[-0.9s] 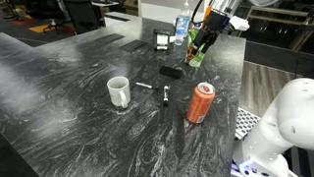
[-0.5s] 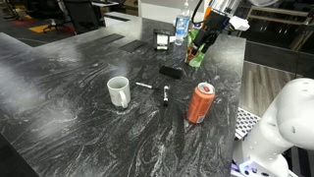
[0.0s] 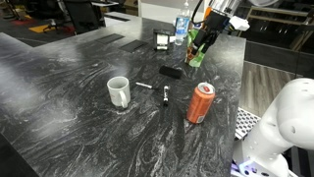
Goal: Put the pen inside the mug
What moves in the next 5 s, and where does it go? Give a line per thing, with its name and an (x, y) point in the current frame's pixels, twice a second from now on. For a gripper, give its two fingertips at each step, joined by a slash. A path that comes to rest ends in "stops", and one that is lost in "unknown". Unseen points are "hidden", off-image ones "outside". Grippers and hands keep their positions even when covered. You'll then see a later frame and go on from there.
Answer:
gripper: (203, 52)/(194, 54) (203, 52)/(194, 54) (200, 48)/(191, 50) (187, 55)/(177, 58) (175, 64)/(164, 69) (166, 68)/(156, 75) (156, 73)/(147, 81) (152, 78)/(142, 87) (149, 81)/(142, 88) (145, 85)/(143, 86) (144, 81)/(143, 82)

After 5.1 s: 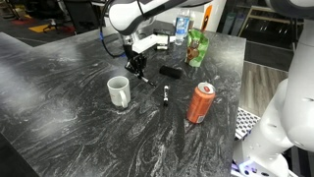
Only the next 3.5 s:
thin white pen with black cap: (145, 80) (132, 72) (122, 67) (118, 68) (114, 70) (113, 73) (116, 78) (118, 84)
gripper: (142, 77)/(141, 78) (129, 65)/(128, 66) (114, 61)/(113, 62) (110, 51)/(109, 52) (107, 63)/(105, 64) (108, 64)/(106, 65) (112, 69)/(110, 70) (120, 67)/(112, 73)

